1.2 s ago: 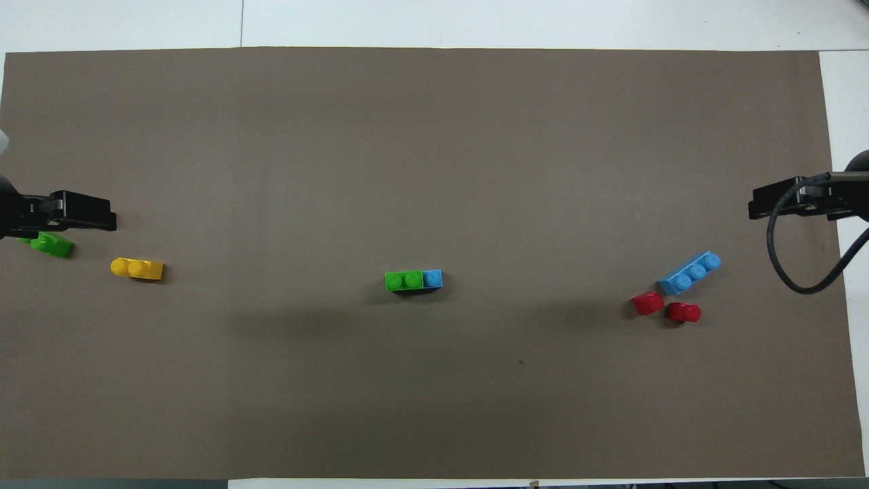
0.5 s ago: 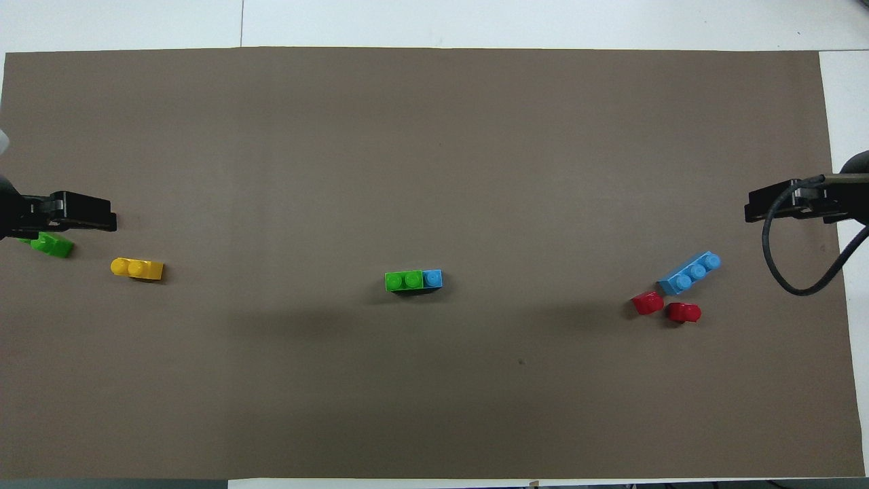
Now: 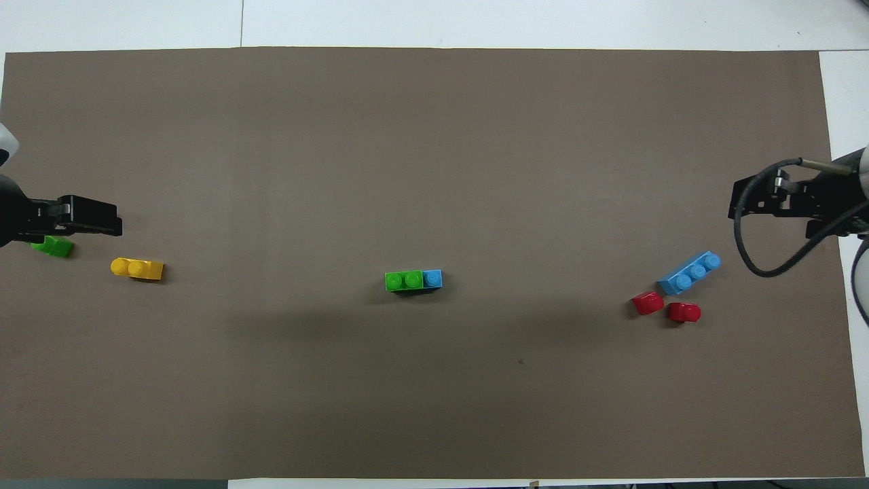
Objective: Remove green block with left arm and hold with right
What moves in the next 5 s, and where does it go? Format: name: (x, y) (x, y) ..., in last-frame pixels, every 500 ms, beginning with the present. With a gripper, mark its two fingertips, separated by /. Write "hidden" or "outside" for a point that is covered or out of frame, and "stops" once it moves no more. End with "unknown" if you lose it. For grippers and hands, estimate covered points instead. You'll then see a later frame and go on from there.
green block: (405, 281) (405, 281) (405, 281) (405, 281) (405, 281) (405, 281) (405, 281) (405, 278) (405, 278) (391, 275) (323, 262)
blue block: (414, 280) (414, 280) (414, 280) (414, 280) (414, 280) (414, 280) (414, 279) (413, 277) (413, 277) (413, 277) (429, 264)
robot's left gripper: (115, 226)/(41, 233) (174, 226)/(108, 254) (269, 228)/(229, 283) (336, 242)/(327, 302) (376, 250)/(379, 303) (385, 259)/(391, 310) (387, 256)/(394, 307) (389, 257)/(397, 306) (394, 264)/(399, 301) (395, 267)/(397, 285) (316, 251)/(316, 273)
robot's right gripper: (789, 235)/(718, 210) (710, 262)/(658, 214) (591, 258)/(565, 201) (523, 263)/(508, 210) (474, 287)/(463, 236) (443, 296)/(435, 248) (437, 297)/(431, 251) (430, 283)/(427, 266) stops

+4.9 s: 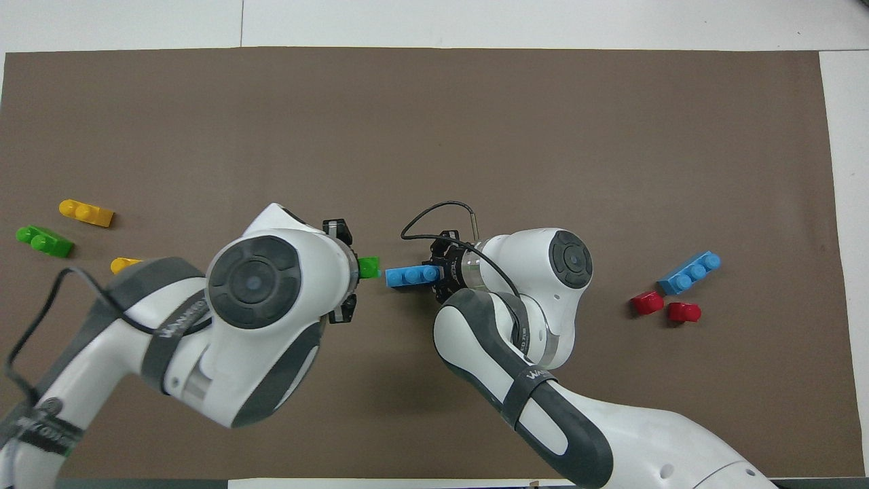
green block: (358, 268) (228, 246) (153, 219) (161, 198) (167, 185) stops
blue block: (413, 277) (485, 228) (659, 211) (638, 225) (627, 234) stops
robot's left gripper: (351, 256)/(353, 277) (217, 230)/(212, 252) (150, 204)/(143, 223) (155, 181)/(148, 198) (168, 172)/(162, 188) (168, 157)/(153, 194) (142, 138)/(114, 182) (115, 153)/(63, 185) (76, 221)/(3, 235) (88, 251)/(13, 259) (91, 252)/(17, 258)
robot's right gripper: (429, 282)/(427, 265) (509, 225)/(504, 207) (672, 216)/(666, 198) (645, 232)/(639, 216) (638, 240)/(632, 224) (640, 243)/(627, 208) (693, 224)/(657, 184) (778, 213)/(712, 200) (832, 218)/(756, 215) stops

